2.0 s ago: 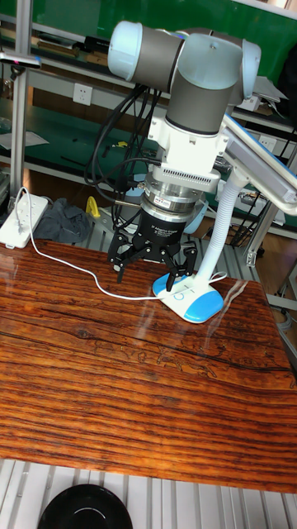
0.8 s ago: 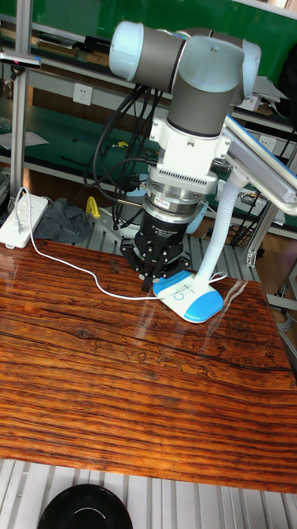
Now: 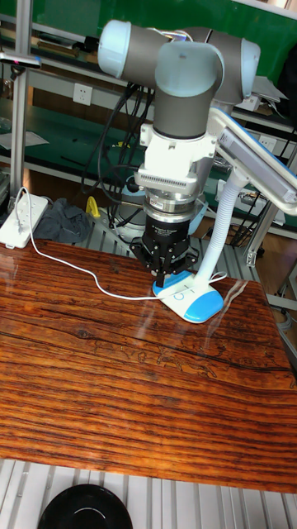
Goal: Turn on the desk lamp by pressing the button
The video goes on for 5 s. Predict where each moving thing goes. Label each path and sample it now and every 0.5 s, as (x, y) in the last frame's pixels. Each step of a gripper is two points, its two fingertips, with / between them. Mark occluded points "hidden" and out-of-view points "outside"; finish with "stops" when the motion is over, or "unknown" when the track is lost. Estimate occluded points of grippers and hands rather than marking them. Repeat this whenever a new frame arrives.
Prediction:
black two-finger gripper: (158, 286)/(161, 286) (164, 287)/(168, 287) (170, 288)/(174, 288) (175, 289)/(179, 289) (187, 294)/(190, 295) (186, 294)/(189, 295) (185, 294)/(189, 294) (185, 293)/(188, 293) (184, 289)/(187, 289) (183, 294)/(186, 294) (181, 298)/(185, 299)

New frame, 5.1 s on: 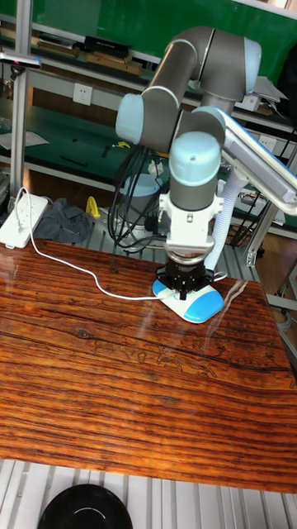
black two-finger gripper: (181, 299)/(185, 300) (181, 302)/(185, 302) (182, 304)/(185, 305) (183, 309)/(186, 309) (181, 312)/(185, 312) (179, 314)/(182, 315) (176, 316)/(179, 317) (169, 317)/(172, 318) (164, 324)/(167, 325) (161, 327)/(164, 327) (163, 320)/(166, 320)

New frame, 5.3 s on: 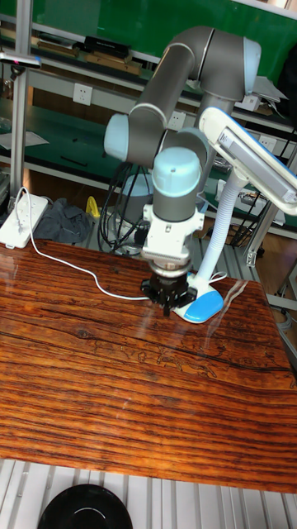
black two-finger gripper: (165, 316)/(168, 316) (168, 307)/(171, 308) (172, 305)/(175, 305) (176, 306)/(179, 306) (180, 307)/(183, 307) (180, 307)/(183, 307) (179, 305)/(183, 305) (178, 301)/(181, 301) (176, 296)/(179, 296) (174, 290)/(177, 290) (173, 289)/(177, 289)

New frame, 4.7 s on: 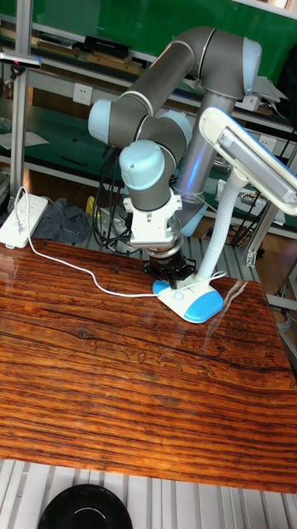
black two-finger gripper: (173, 288)/(176, 288) (174, 290)/(177, 290) (175, 291)/(178, 291) (177, 293)/(180, 293) (181, 296)/(184, 296) (184, 299)/(187, 299) (184, 297)/(188, 297) (185, 296)/(188, 295) (185, 295)/(188, 294) (183, 295)/(186, 294) (181, 294)/(184, 294)

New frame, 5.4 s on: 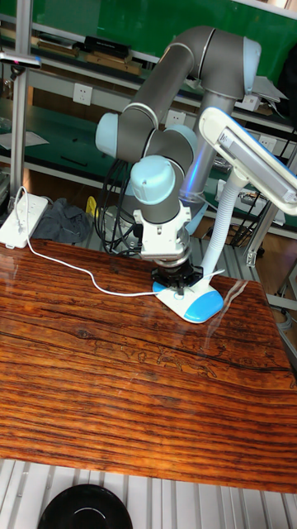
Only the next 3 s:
black two-finger gripper: (180, 294)/(183, 294) (179, 295)/(182, 295) (179, 295)/(182, 295) (179, 294)/(182, 294) (164, 298)/(168, 298) (150, 301)/(153, 302) (144, 303)/(147, 303)

